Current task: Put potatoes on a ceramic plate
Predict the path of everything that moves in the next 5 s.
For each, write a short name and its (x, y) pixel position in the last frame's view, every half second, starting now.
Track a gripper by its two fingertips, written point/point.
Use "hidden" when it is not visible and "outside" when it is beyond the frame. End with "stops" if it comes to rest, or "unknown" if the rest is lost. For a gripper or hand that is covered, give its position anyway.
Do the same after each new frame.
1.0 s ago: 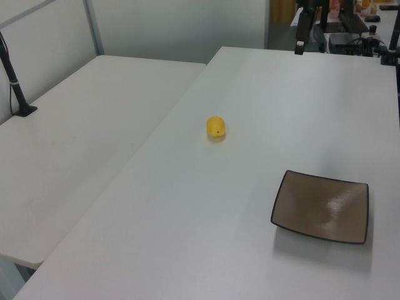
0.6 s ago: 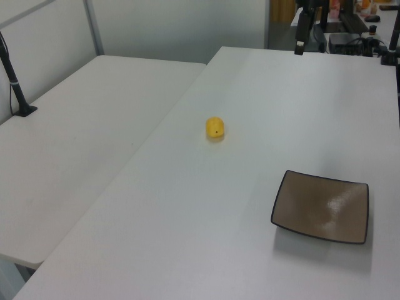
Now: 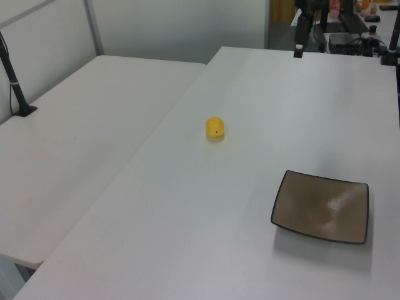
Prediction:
yellow potato: (214, 127) (214, 127) (214, 127) (214, 127) (214, 127) (216, 127) (216, 127) (218, 127) (220, 99) (252, 65) (294, 55)
gripper: (302, 48)/(297, 58) (287, 52)/(274, 61) (249, 63)/(230, 69) (232, 85)/(213, 92) (224, 106)/(207, 115) (222, 117)/(206, 127) (221, 124)/(205, 133) (216, 125)/(206, 131) (220, 98)/(209, 103) (250, 67)/(239, 73) (290, 61)/(281, 68)

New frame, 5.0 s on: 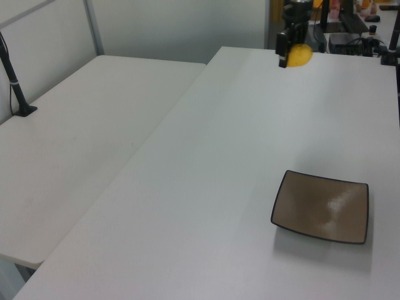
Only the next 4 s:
yellow potato: (296, 55) (320, 86) (330, 131) (323, 181) (323, 197) (319, 210) (321, 212) stops
gripper: (292, 62)/(283, 68) (313, 91)/(308, 100) (324, 135)/(321, 148) (316, 182)/(311, 197) (317, 192)/(313, 211) (313, 162)/(306, 184) (322, 69)/(306, 84) (319, 43)/(306, 54) (300, 47)/(296, 59)

